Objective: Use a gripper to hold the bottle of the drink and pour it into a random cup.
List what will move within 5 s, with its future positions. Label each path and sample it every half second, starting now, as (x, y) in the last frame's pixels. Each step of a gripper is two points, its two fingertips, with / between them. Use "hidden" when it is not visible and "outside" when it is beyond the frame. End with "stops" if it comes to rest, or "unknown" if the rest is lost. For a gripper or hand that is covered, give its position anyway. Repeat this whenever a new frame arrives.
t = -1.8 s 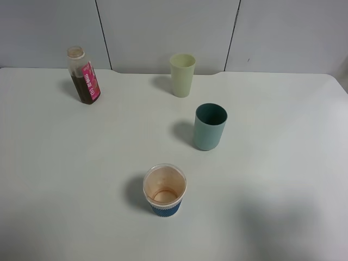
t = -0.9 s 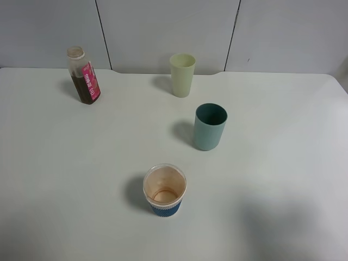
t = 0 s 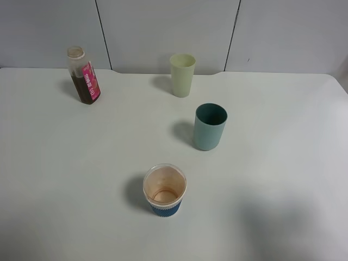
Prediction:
black robot gripper: outside outside outside outside outside (41, 121)/(26, 102) (69, 111)/(58, 96) (87, 97)/(74, 86) (95, 90)/(79, 82) (95, 91)/(75, 83) (103, 86)/(81, 77)

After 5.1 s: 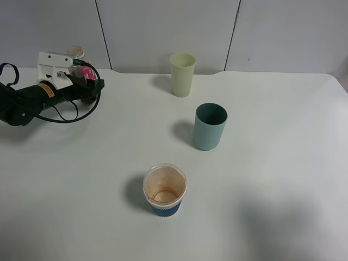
plastic drink bottle with pink label: (84, 77) (84, 77) (83, 76) (76, 73) (54, 69) (51, 78) (57, 97) (75, 125) (97, 150) (102, 153) (106, 157)
black robot gripper: (104, 83)/(81, 75) (103, 80)/(81, 72) (97, 81)/(80, 74) (92, 81)/(76, 74) (76, 81)/(59, 74) (72, 89)/(55, 81) (72, 107)/(55, 97) (83, 139)/(62, 121) (105, 163)/(84, 142) (107, 167)/(94, 144) (108, 171)/(104, 145)

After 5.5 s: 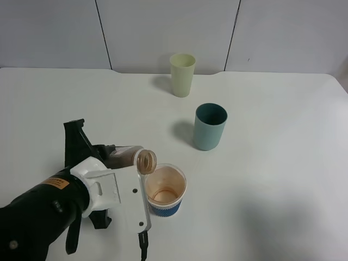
plastic drink bottle with pink label: (110, 160) (112, 156) (114, 153) (115, 151) (116, 150) (117, 150) (117, 149) (117, 146) (118, 144) stops
black robot gripper: (110, 175)/(114, 147) (109, 170)/(115, 143) (108, 166)/(116, 139) (108, 163)/(116, 137) (109, 163)/(120, 136) (109, 162)/(121, 136) (110, 161)/(122, 135) (109, 157)/(122, 131) (111, 155)/(124, 130) (111, 155)/(125, 129) (111, 154)/(127, 129)

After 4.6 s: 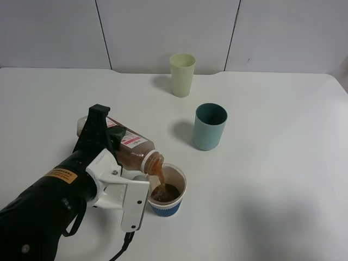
plastic drink bottle with pink label: (119, 145) (120, 144) (120, 143) (120, 143) (120, 142) (121, 140) (127, 138) (128, 138) (128, 136) (129, 134) (130, 132)
black robot gripper: (111, 155)/(126, 129) (111, 154)/(127, 128) (112, 153)/(128, 127) (112, 152)/(128, 127) (112, 152)/(128, 127) (112, 150)/(129, 125) (118, 147)/(136, 123) (119, 146)/(138, 122) (119, 145)/(139, 121) (119, 143)/(140, 120) (120, 140)/(142, 118)

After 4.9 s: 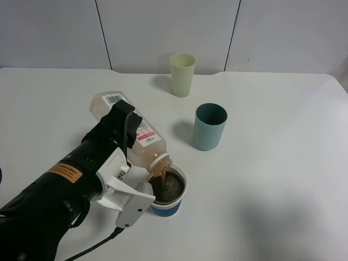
plastic drink bottle with pink label: (129, 132) (131, 131) (129, 126) (120, 114) (111, 103) (89, 74) (76, 66) (81, 88) (90, 103) (92, 106) (92, 107)
black robot gripper: (120, 140)/(141, 119) (121, 138)/(144, 118) (121, 134)/(137, 114) (119, 126)/(117, 105) (118, 117)/(96, 96) (101, 85)/(80, 73) (91, 75)/(71, 68) (94, 95)/(76, 86) (102, 108)/(85, 99) (104, 112)/(87, 102) (104, 113)/(87, 103)

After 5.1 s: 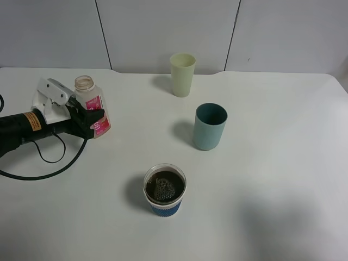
black robot gripper: (104, 113)/(88, 103) (110, 118)/(82, 101) (113, 120)/(78, 99) (88, 98)/(47, 83) (64, 77)/(15, 66) outside outside outside outside outside outside

